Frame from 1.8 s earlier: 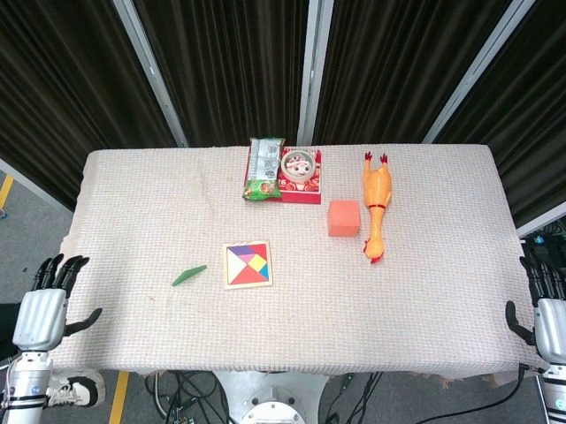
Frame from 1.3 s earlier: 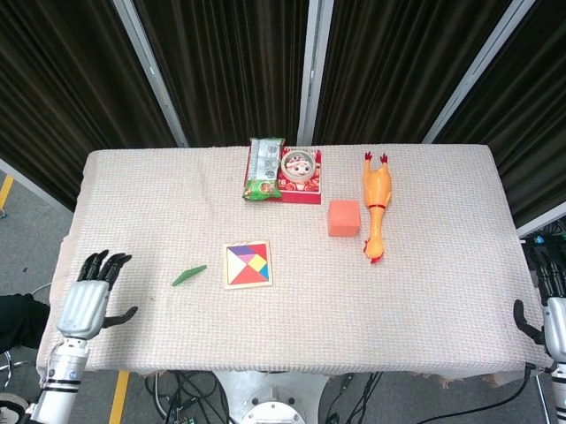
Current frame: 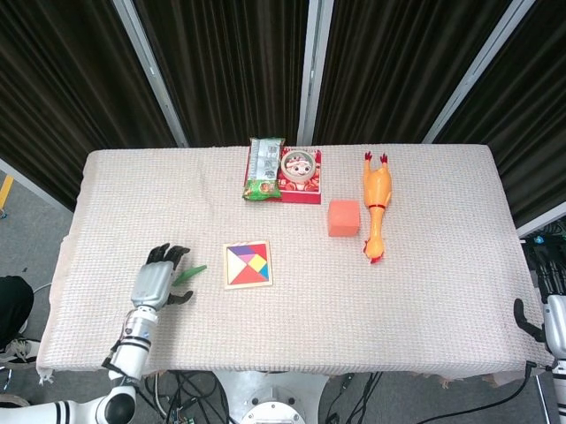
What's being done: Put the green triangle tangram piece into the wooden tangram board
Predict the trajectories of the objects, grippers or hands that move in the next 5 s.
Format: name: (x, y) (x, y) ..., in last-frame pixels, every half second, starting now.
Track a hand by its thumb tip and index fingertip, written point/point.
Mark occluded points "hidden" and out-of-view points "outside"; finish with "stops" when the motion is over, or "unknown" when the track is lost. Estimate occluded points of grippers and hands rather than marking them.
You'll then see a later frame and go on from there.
green triangle tangram piece: (188, 275) (188, 275) (188, 275) (188, 275) (190, 273) (193, 271) (210, 259) (224, 249) (231, 245) (234, 247) (237, 249)
left robot hand: (191, 292)/(188, 250) (187, 284)/(186, 259) (189, 280)/(187, 263) (190, 278)/(188, 268) (189, 277)/(188, 269) (191, 274)/(191, 266) (208, 262)/(208, 254) (223, 252)/(223, 244) (230, 247)/(231, 240) (233, 249)/(233, 242) (236, 255)/(237, 241)

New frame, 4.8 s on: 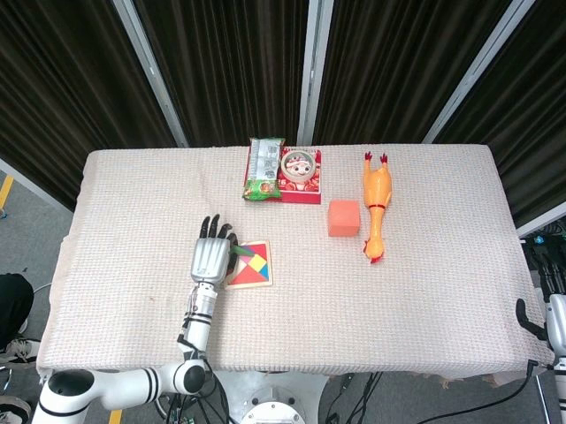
left robot hand: (235, 253)/(235, 246) (238, 258)/(240, 234) (226, 253)/(226, 224) (229, 249)/(218, 231) (234, 246)/(223, 238) (238, 249)/(227, 242) (242, 250)/(232, 242) (257, 254)/(249, 239) (263, 260)/(254, 246) (264, 259)/(255, 246) (240, 245)/(227, 231)

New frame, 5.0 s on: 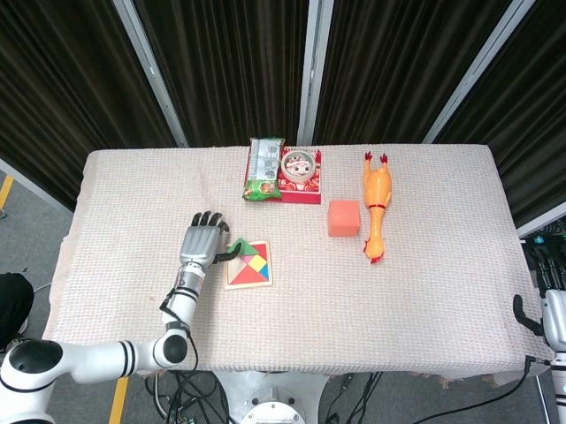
green triangle tangram piece: (241, 249) (241, 249) (242, 252) (246, 259) (245, 263) (246, 267) (246, 267) (245, 266) (247, 269) (250, 273) (250, 275)
left robot hand: (240, 245)/(227, 231) (245, 251)/(233, 238) (250, 254)/(238, 242) (255, 261)/(245, 248) (258, 266)/(248, 254) (258, 273)/(251, 259) (259, 271)/(250, 258) (256, 267)/(247, 254) (260, 272)/(251, 259) (263, 276)/(255, 263) (241, 271)/(233, 258)

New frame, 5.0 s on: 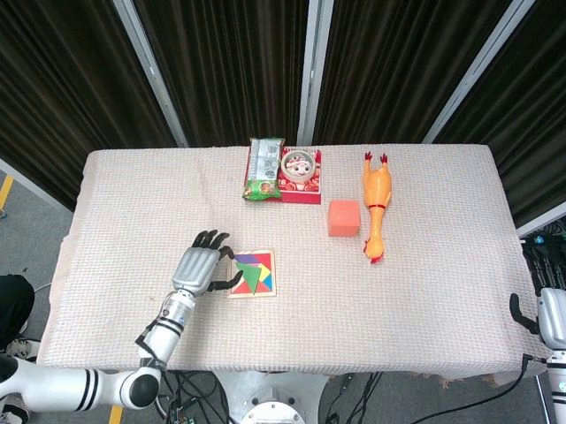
green triangle tangram piece: (250, 275) (250, 275) (250, 275) (251, 275) (253, 275) (253, 276) (253, 277) (252, 278) (248, 279) (241, 276) (236, 274)
left robot hand: (241, 271)/(233, 258) (233, 281)/(225, 269) (241, 284)/(233, 274) (246, 282)/(237, 272) (251, 281)/(242, 269) (258, 283)/(251, 268) (270, 291)/(263, 275) (272, 292)/(265, 275) (267, 293)/(259, 276) (259, 290)/(252, 275) (255, 290)/(246, 275)

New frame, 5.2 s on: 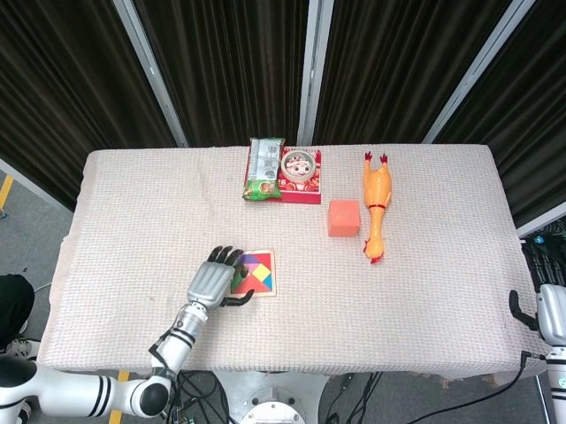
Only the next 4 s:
left robot hand: (253, 291)/(244, 276) (251, 291)/(242, 277) (252, 294)/(243, 282) (253, 297)/(244, 284) (249, 296)/(240, 284) (249, 297)/(240, 285) (242, 283)/(233, 269) (235, 276)/(226, 263) (240, 276)/(230, 265)

